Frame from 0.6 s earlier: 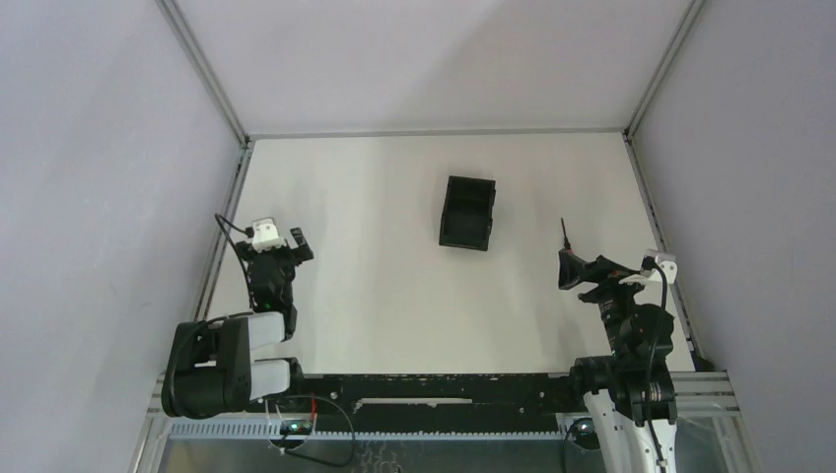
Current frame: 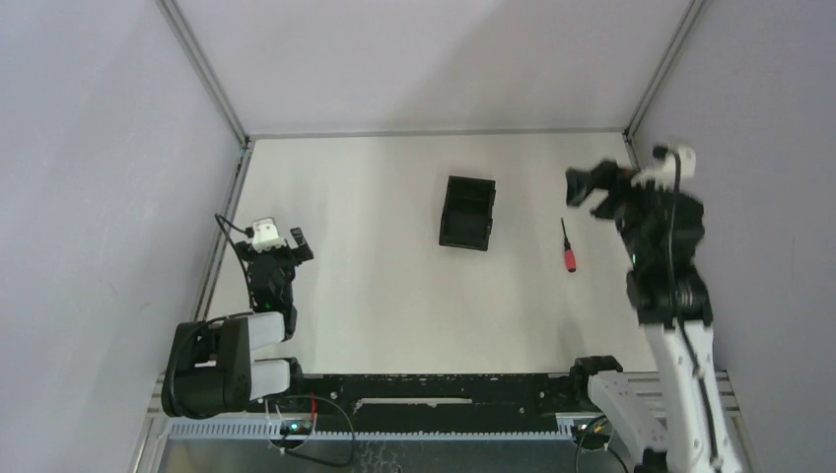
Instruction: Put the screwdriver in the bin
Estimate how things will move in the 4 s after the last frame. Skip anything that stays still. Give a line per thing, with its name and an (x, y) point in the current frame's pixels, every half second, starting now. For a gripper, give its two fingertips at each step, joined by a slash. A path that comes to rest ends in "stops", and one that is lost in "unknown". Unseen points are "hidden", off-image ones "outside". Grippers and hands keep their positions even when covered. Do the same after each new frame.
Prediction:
red-handled screwdriver: (567, 246) (563, 244) (562, 235) (570, 181) (512, 183) (466, 189) (467, 212) (466, 220) (466, 220)
right gripper: (571, 204)/(594, 214) (563, 226)/(578, 231) (558, 238)/(566, 238) (565, 183)/(574, 184) (508, 186)/(517, 186) (464, 194)/(473, 191) (462, 209)/(477, 204) (464, 207)/(493, 200) (496, 237)/(520, 235)

